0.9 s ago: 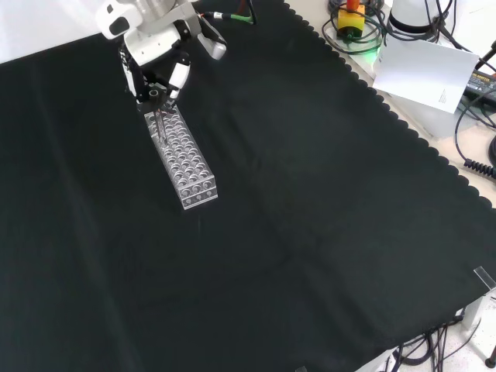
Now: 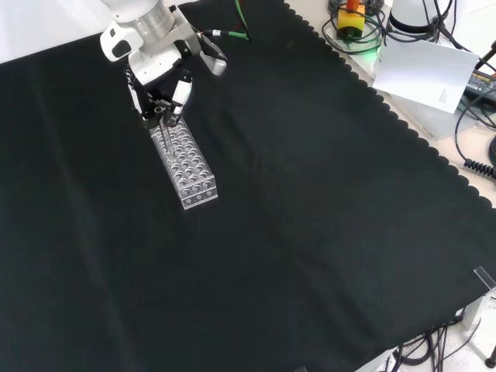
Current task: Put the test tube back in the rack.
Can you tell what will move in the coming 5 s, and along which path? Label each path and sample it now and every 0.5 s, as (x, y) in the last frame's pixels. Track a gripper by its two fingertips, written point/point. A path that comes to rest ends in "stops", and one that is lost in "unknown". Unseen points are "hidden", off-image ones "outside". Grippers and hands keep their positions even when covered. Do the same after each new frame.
clear glass test tube: (164, 135) (165, 138) (166, 140) (166, 141) (167, 145) (167, 151) (169, 156) (170, 159) (171, 161) stops
white and black robot gripper: (154, 126)/(169, 122) (155, 129)/(169, 126) (155, 133)/(170, 130) (156, 134)/(170, 131) (156, 138)/(171, 135) (156, 145)/(171, 142) (158, 151)/(173, 147) (157, 155)/(176, 150) (156, 160)/(180, 153) (151, 157)/(180, 148) (143, 143)/(176, 134)

